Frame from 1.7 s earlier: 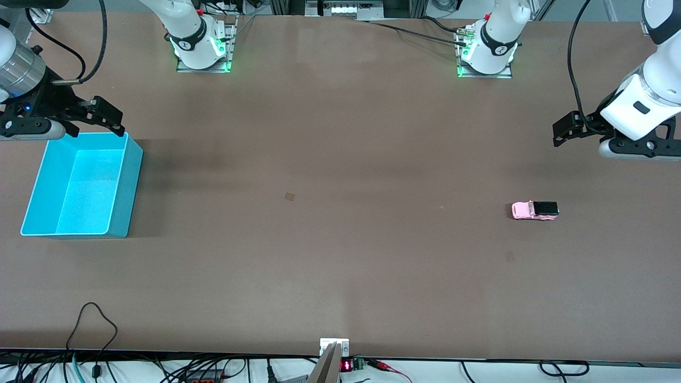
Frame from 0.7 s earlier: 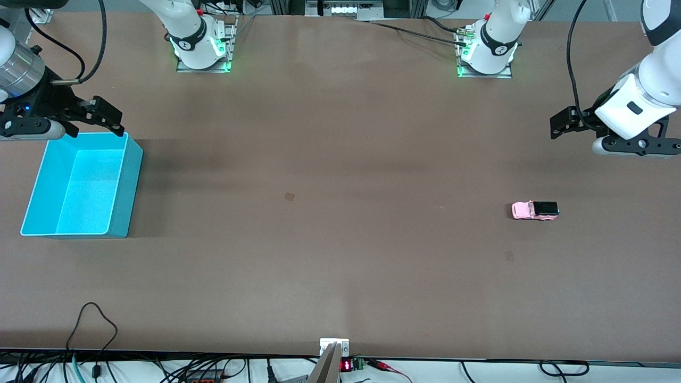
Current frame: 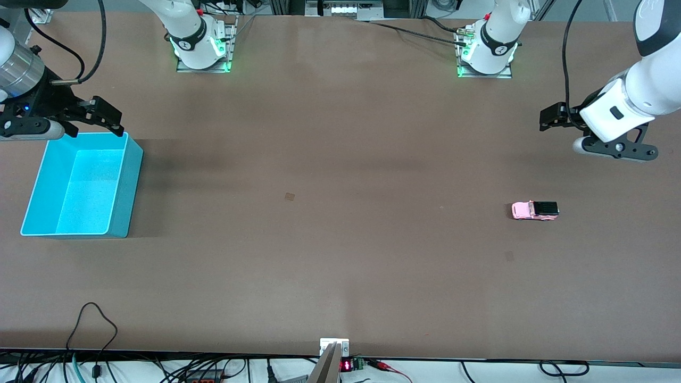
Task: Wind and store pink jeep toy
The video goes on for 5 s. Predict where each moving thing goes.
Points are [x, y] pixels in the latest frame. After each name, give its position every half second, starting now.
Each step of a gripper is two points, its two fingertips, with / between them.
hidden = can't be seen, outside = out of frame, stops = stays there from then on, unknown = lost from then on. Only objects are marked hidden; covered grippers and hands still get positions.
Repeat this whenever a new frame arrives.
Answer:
pink toy jeep: [535, 211] [535, 211] [535, 211] [535, 211] [535, 211] [535, 211] [535, 211] [559, 212] [587, 214] [596, 214] [597, 214]
robot's left gripper: [543, 127]/[582, 133] [556, 126]/[590, 147] [583, 159]/[602, 191] [568, 192]/[575, 222] [546, 194]/[550, 221] [540, 198]/[542, 223] [539, 204]/[540, 219] [545, 204]/[546, 219] [592, 207]/[594, 221] [600, 207]/[603, 221] [602, 207]/[604, 221]

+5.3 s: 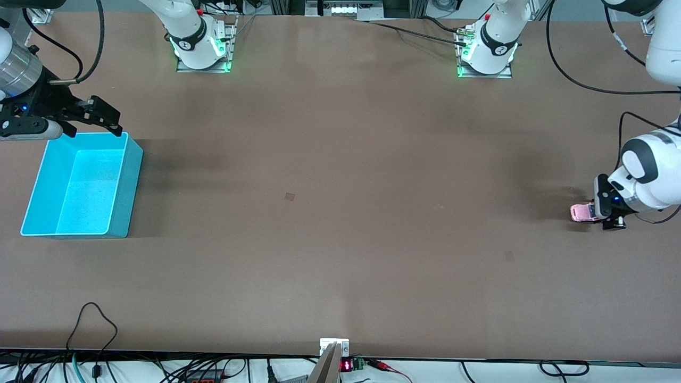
pink toy jeep: [594, 213] [573, 212] [531, 211] [476, 210] [417, 208] [364, 205] [312, 203] [269, 201] [249, 200] stops
robot's left gripper: [596, 203]/[597, 221] [595, 197]/[595, 224] [589, 183]/[593, 213] [573, 161]/[582, 194] [541, 148]/[567, 177] [542, 148]/[582, 162] [569, 148]/[612, 152] [566, 143]/[609, 148] stops
robot's right gripper: [77, 134]/[119, 133] [77, 134]/[118, 133] [75, 132]/[117, 131] [75, 132]/[117, 131] [74, 132]/[117, 131] [74, 132]/[116, 130] [74, 132]/[116, 130] [73, 132]/[115, 130] [80, 137]/[122, 132] [122, 157]/[157, 141] [179, 182]/[204, 159]

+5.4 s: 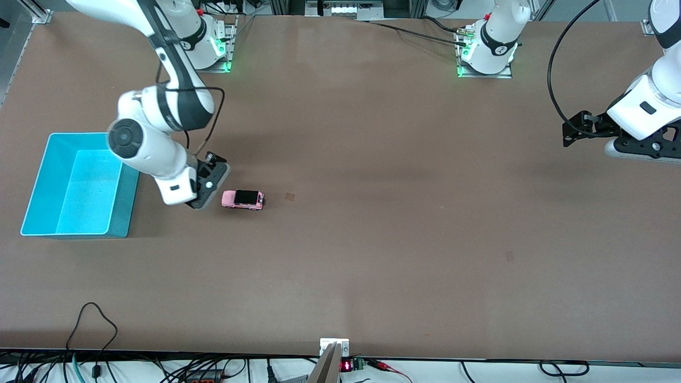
pink toy jeep: [244, 199] [244, 199] [242, 199] [239, 200] [229, 199] [198, 193] [154, 184] [113, 180] [90, 177] [93, 175] [96, 174]
robot's right gripper: [205, 199]/[223, 174] [230, 214]/[241, 187] [238, 215]/[248, 191] [244, 210]/[249, 197] [224, 205]/[232, 192] [189, 198]/[202, 187] [142, 192]/[158, 187] [94, 186]/[111, 184] [75, 185]/[92, 184] [83, 180]/[98, 180] [84, 179]/[100, 178]

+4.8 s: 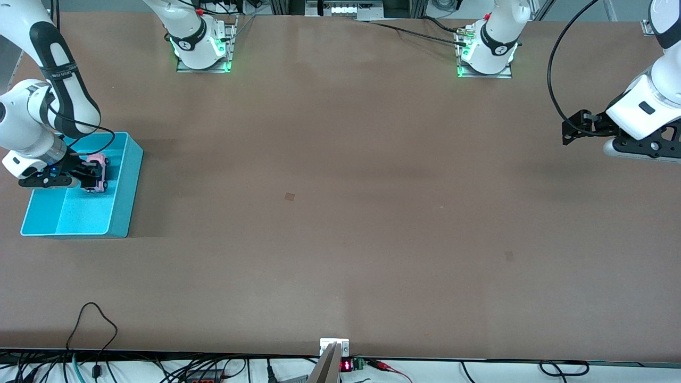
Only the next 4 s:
robot's right gripper: [84, 178]/[99, 178] [77, 180]/[103, 178] [64, 185]/[97, 181] [64, 189]/[101, 182] [90, 169]/[129, 166] [85, 150]/[127, 149] [74, 134]/[118, 133] [73, 128]/[116, 126] unknown

